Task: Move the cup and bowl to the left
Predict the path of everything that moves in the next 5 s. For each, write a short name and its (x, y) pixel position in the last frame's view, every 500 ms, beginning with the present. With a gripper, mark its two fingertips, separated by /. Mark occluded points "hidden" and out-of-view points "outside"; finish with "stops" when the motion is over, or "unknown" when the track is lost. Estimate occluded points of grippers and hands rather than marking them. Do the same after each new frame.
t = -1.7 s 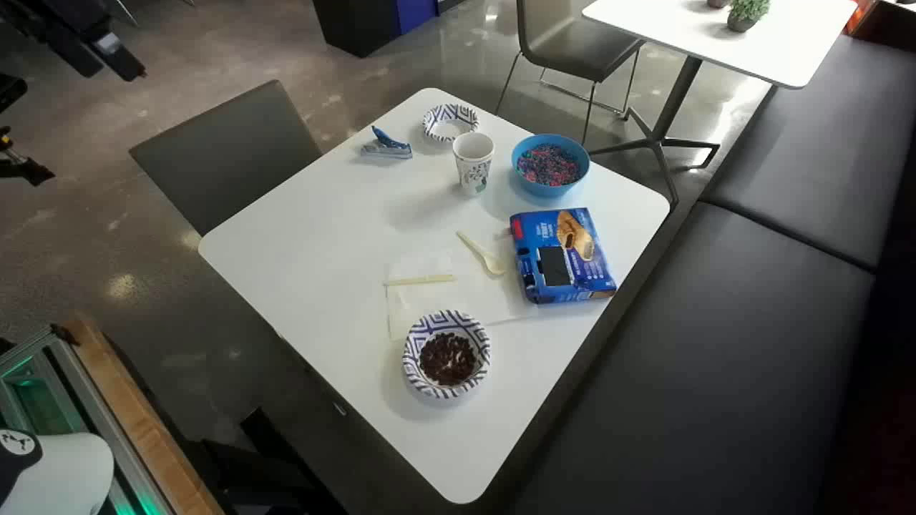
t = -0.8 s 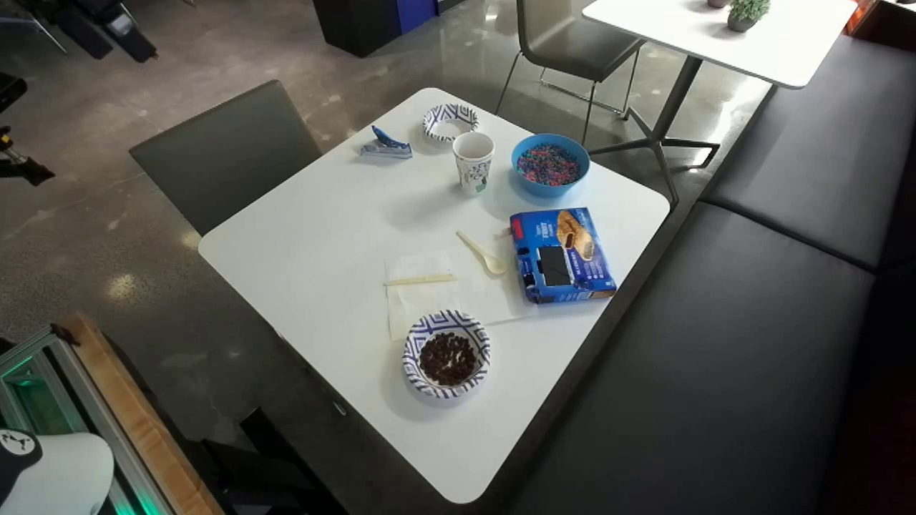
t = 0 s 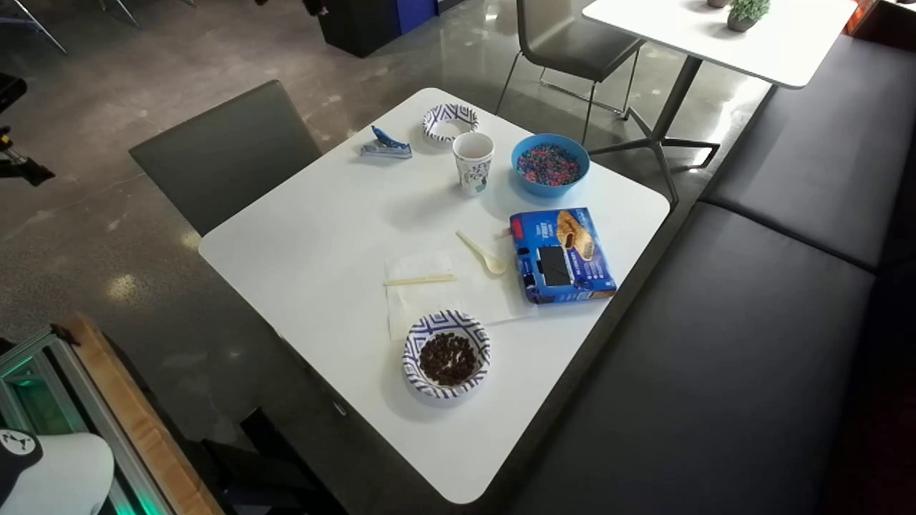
white patterned paper cup: (474, 163) (474, 163) (474, 163) (474, 163) (474, 163) (474, 163) (474, 163) (474, 163) (474, 163) (473, 164) (456, 157)
gripper: (315, 11)/(266, 4) (397, 22)/(351, 12) (426, 63)/(383, 51) (428, 65)/(385, 53) (439, 67)/(396, 55) (459, 99)/(420, 86) (478, 127)/(443, 114) (470, 146)/(436, 130) (459, 146)/(441, 137) (465, 151)/(452, 144) (464, 148)/(463, 148)

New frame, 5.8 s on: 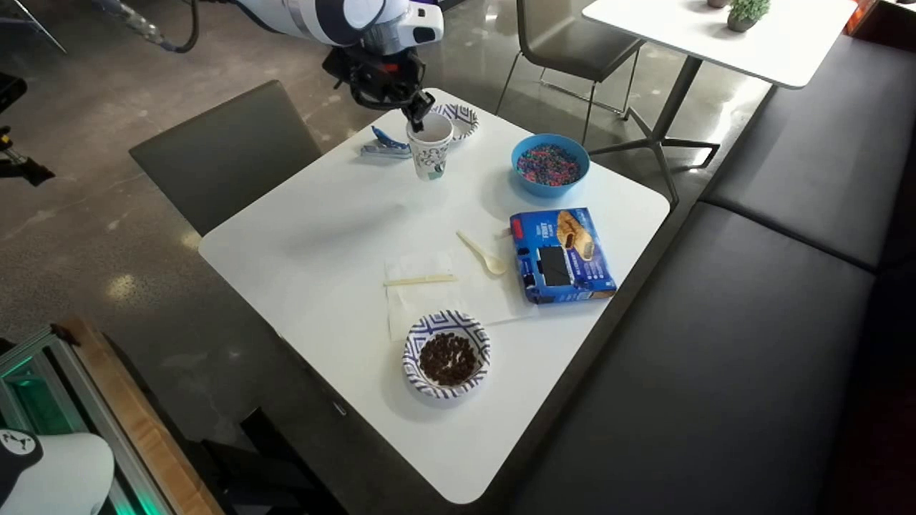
white patterned paper cup: (429, 146) (405, 160) (381, 173) (357, 185) (341, 169) (335, 171) stops
gripper: (419, 130)/(418, 129) (405, 143)/(403, 142) (393, 150)/(392, 149) (346, 170)/(344, 169) (325, 156)/(323, 156) (318, 160)/(315, 160) (318, 149)/(293, 149) (377, 123)/(337, 111) (469, 119)/(438, 95) (477, 121)/(449, 95) (501, 129)/(488, 98)

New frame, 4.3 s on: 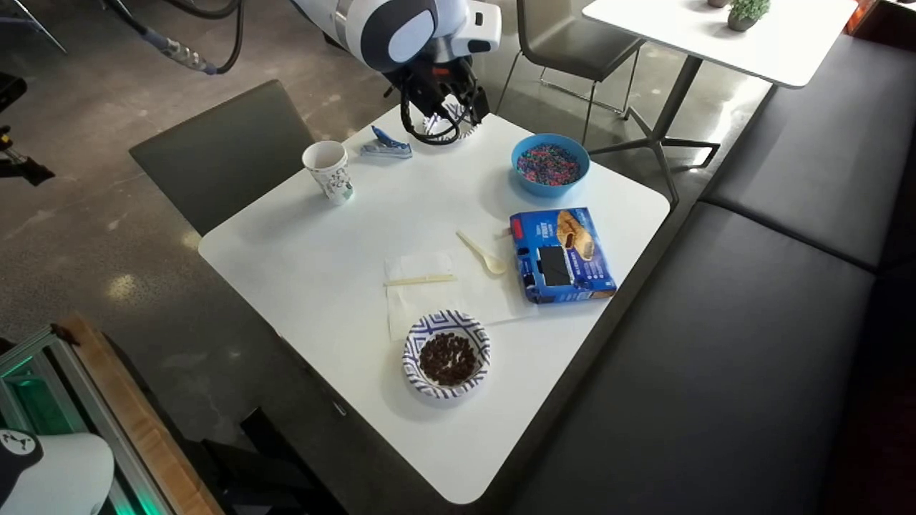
blue bowl of colorful beads: (550, 164) (550, 164) (550, 164) (550, 164) (550, 164) (550, 164) (550, 164) (549, 165) (545, 165) (535, 159) (530, 158)
gripper: (476, 123)/(448, 98) (493, 122)/(475, 92) (508, 154)/(505, 122) (506, 187)/(519, 158) (504, 193)/(523, 174) (502, 192)/(522, 174) (510, 192)/(529, 176) (514, 190)/(525, 182) (519, 182)/(521, 180) stops

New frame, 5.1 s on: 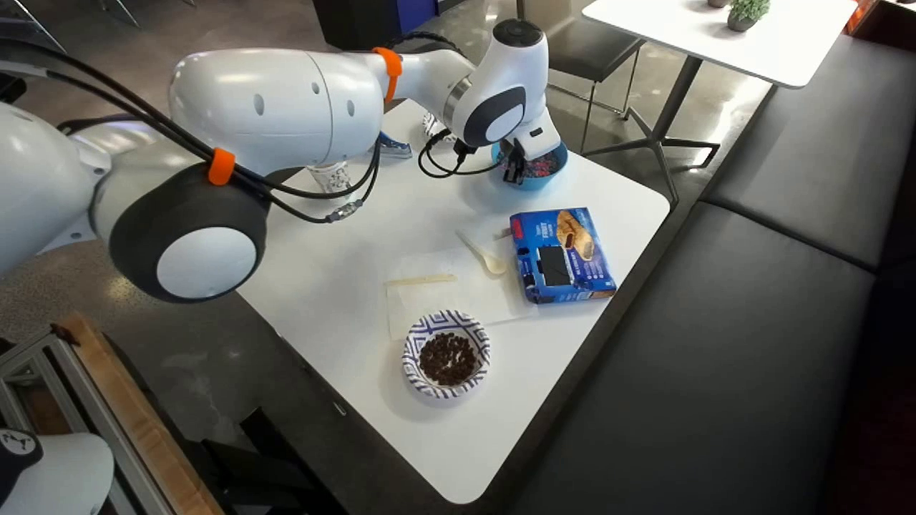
blue bowl of colorful beads: (530, 159) (530, 160) (527, 160) (516, 164) (499, 172) (475, 185) (440, 200) (403, 213) (366, 225) stops
gripper: (519, 184)/(519, 181) (523, 188)/(524, 185) (523, 188)/(524, 185) (522, 189)/(521, 186) (516, 195)/(515, 193) (502, 209)/(500, 207) (474, 223)/(471, 221) (426, 239)/(423, 237) (395, 263)/(372, 252) (406, 233)/(371, 208) (421, 212)/(394, 179)

